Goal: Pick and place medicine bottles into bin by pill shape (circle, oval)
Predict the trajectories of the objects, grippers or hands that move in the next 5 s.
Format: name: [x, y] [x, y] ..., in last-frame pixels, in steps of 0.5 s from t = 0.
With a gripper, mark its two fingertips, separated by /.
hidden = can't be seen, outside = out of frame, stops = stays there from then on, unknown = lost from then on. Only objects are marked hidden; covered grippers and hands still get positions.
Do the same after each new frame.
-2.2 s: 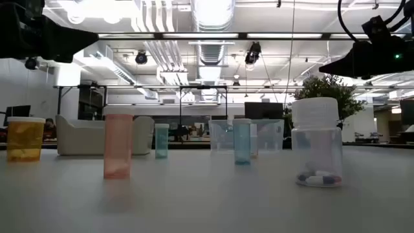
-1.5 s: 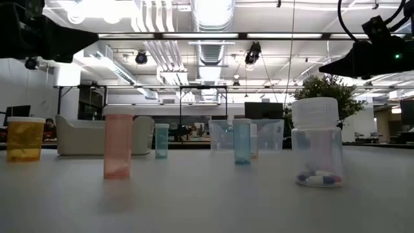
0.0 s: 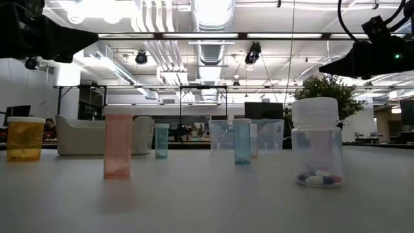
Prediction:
robot's left gripper: [98, 44]/[98, 44] [98, 44]/[98, 44] [98, 44]/[98, 44] [98, 44]/[98, 44] [98, 44]/[98, 44] [98, 36]/[97, 35] outside outside outside outside [179, 61]/[179, 60]
robot's right gripper: [318, 82]/[319, 81] [318, 82]/[319, 81] [318, 82]/[319, 82] [318, 82]/[319, 81] [318, 82]/[319, 81] [317, 80]/[319, 82] [317, 75]/[318, 76] [318, 30]/[319, 32] [310, 9]/[310, 11] [299, 0]/[299, 2] [295, 12]/[295, 14]

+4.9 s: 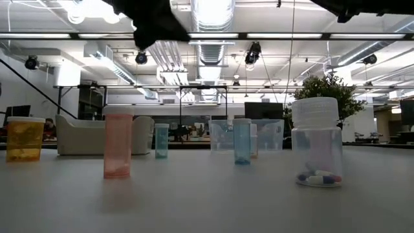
small teal pill bottle: [162, 141] [162, 141] [162, 141] [162, 141] [156, 135] [140, 120] [125, 104] hidden hidden hidden hidden
robot's left gripper: [186, 44]/[187, 43] [168, 99]/[168, 98] [165, 118]/[165, 118] [163, 127]/[162, 129] [161, 128]/[160, 128] [154, 87]/[152, 84] [128, 76]/[128, 74] [116, 109]/[117, 109] [119, 127]/[121, 127] [123, 113]/[125, 114] [159, 43]/[160, 37]
robot's right gripper: [295, 10]/[295, 12] [295, 18]/[295, 19] [295, 23]/[295, 24] [295, 24]/[295, 25] stops

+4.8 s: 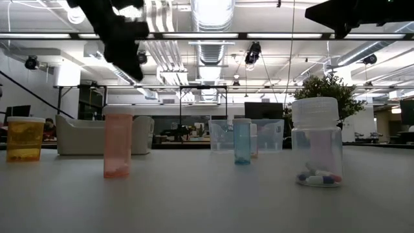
small pale pink pill bottle: [251, 141] [251, 141] [251, 141] [251, 141] [251, 141] [251, 141] [251, 141] [251, 141] [247, 120] [230, 83] [230, 86]
robot's left gripper: [140, 77]/[142, 75] [164, 18]/[162, 9] [165, 12]/[159, 1] [162, 22]/[156, 11] [163, 20]/[158, 9] [164, 19]/[158, 8] [164, 17]/[159, 6] [164, 18]/[160, 7] [164, 17]/[160, 8] [164, 16]/[161, 5] [165, 11]/outside
robot's right gripper: [295, 27]/[295, 29] [286, 16]/[285, 19] [264, 15]/[263, 17] [246, 34]/[246, 36] [253, 73]/[254, 75] [244, 106]/[253, 109] [240, 132]/[252, 131] [243, 133]/[250, 132] [244, 119]/[249, 120] [225, 68]/[228, 71] [229, 78]/[232, 80]

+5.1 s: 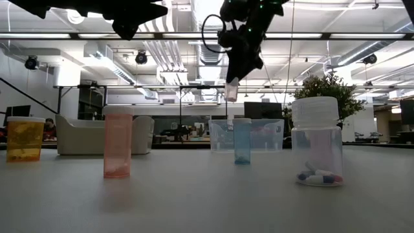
small pale pink pill bottle: [232, 89] [233, 114] [237, 133] hidden hidden hidden hidden hidden hidden hidden hidden
robot's left gripper: [165, 11]/outside [165, 10]/outside [165, 10]/outside [164, 12]/outside [165, 26]/[163, 1] [125, 40]/[129, 7] outside [8, 95]/[17, 94] [8, 106]/[25, 109] [7, 120]/[23, 127] [17, 132]/[33, 137]
robot's right gripper: [229, 82]/[233, 84] [229, 118]/[233, 118] [231, 126]/[237, 125] [223, 76]/[228, 79] [233, 20]/[230, 28] [248, 16]/[244, 24] [258, 24]/[253, 32] [258, 26]/[253, 34] [261, 30]/[255, 37] stops

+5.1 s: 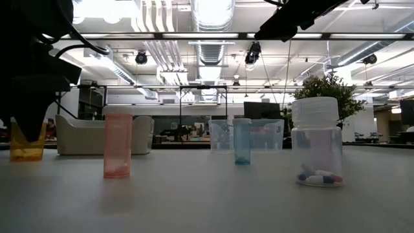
wide amber pill bottle: [28, 140] [41, 129] [83, 128] [140, 139] stops
white bottle cap: [29, 120] [43, 106] [83, 104] [138, 114] [115, 144] [73, 157] [73, 160] [75, 161] [78, 162] [114, 50] [131, 15]
robot's left gripper: [18, 132]/[32, 137] [27, 123]/[35, 124] [109, 120]/[118, 115] [134, 138]/[143, 136] [137, 122]/[148, 118] [138, 82]/[141, 74] [84, 115]/[68, 111] [77, 158]/[54, 165] [67, 164]/[66, 164] [111, 48]/[111, 48] outside
robot's right gripper: [261, 30]/[255, 38] [261, 32]/[256, 39] [262, 35]/[257, 42] [262, 35]/[257, 42] [262, 38]/[257, 46] [239, 52]/[238, 62] [226, 58]/[226, 66] [230, 67]/[230, 74] [231, 68]/[231, 75] [221, 55]/[220, 63] outside/[170, 5]

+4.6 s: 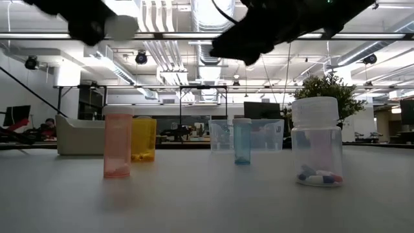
white bottle cap: [121, 28] [133, 11] [142, 1] [147, 6] [156, 22] [162, 57] [162, 93] [150, 82] [163, 63] [181, 51] [193, 52]
robot's left gripper: [117, 14]/[117, 14] outside outside outside outside [139, 29]/[135, 26] [133, 50]/[130, 51] [134, 48]/[131, 48] [143, 41]/[142, 40] [164, 38]/[166, 45] [178, 41]/[189, 45]
robot's right gripper: [211, 45]/[209, 53] outside outside outside outside [170, 51]/[170, 52] [160, 97]/[161, 98] [147, 80]/[147, 81] [162, 64]/[162, 65] [186, 56]/[186, 57] [191, 50]/[191, 51]

